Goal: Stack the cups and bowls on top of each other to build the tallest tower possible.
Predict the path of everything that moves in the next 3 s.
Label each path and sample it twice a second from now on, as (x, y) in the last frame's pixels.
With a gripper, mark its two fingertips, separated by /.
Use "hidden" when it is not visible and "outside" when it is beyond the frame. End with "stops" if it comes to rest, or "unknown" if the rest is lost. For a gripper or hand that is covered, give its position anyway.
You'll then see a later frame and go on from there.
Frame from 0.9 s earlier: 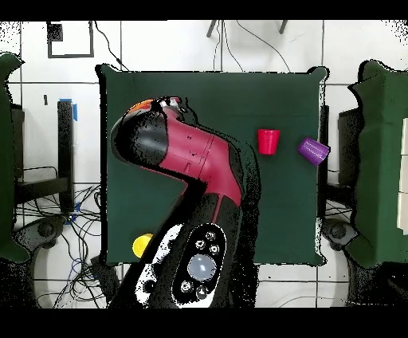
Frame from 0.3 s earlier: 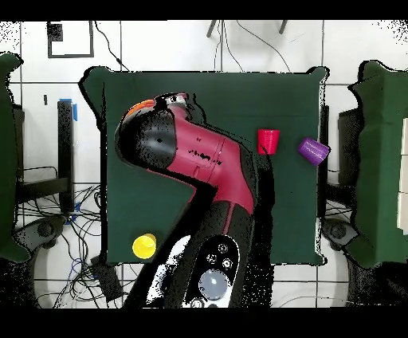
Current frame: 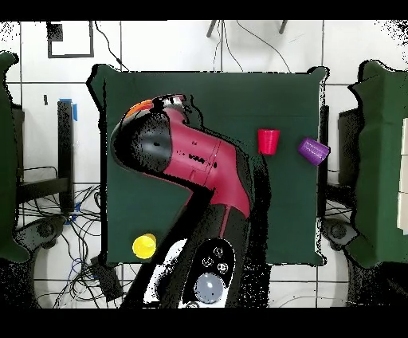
gripper: (185, 102)/(190, 118) (182, 110)/(187, 126) (186, 116)/(191, 131) (181, 129)/(185, 143) (178, 137)/(183, 150) (173, 146)/(177, 159) (173, 157)/(177, 171)

